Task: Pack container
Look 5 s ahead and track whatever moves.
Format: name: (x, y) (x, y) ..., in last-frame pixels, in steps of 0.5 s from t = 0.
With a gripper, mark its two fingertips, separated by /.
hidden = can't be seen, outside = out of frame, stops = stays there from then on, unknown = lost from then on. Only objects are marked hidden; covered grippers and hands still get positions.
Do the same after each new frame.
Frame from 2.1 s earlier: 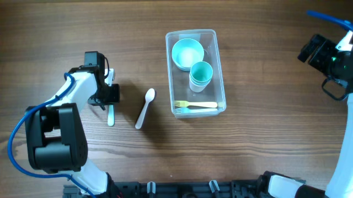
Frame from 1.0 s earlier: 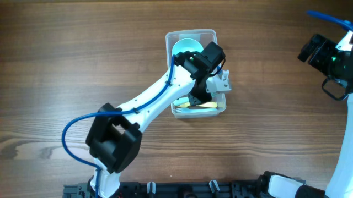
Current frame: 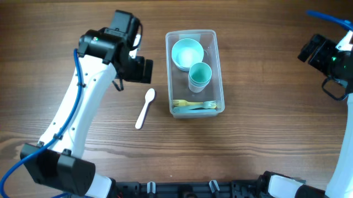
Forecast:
white plastic spoon: (145, 108) (145, 108) (145, 108) (147, 82) hidden hidden (195, 97) stops
robot's left gripper: (118, 72)/(148, 77) (128, 103)/(149, 107) (139, 104)/(145, 106) (141, 86)/(142, 86) (201, 93)/(201, 94) (196, 83)/(205, 108) (102, 61)/(135, 63) (129, 51)/(156, 54) (191, 45)/(210, 51) (192, 59)/(208, 65) (192, 56)/(207, 62)

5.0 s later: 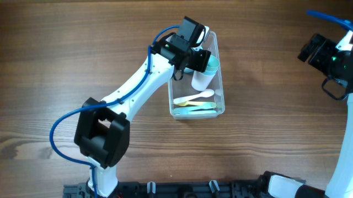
stack of plastic cups: (205, 72) (200, 79) stops
robot's left gripper: (191, 55)/(207, 61) (189, 64)/(201, 69) (127, 63)/(160, 68) (106, 51)/(142, 51) (94, 97)/(123, 95) (103, 118)/(129, 117) stops
robot's right gripper: (305, 48)/(335, 66) (305, 48)/(335, 66) (305, 48)/(335, 66) (305, 48)/(335, 66) (304, 48)/(334, 66) (304, 49)/(334, 67) (304, 49)/(334, 67) (314, 51)/(347, 70) (274, 97)/(306, 101) (254, 111)/(280, 112) (257, 109)/(285, 109)

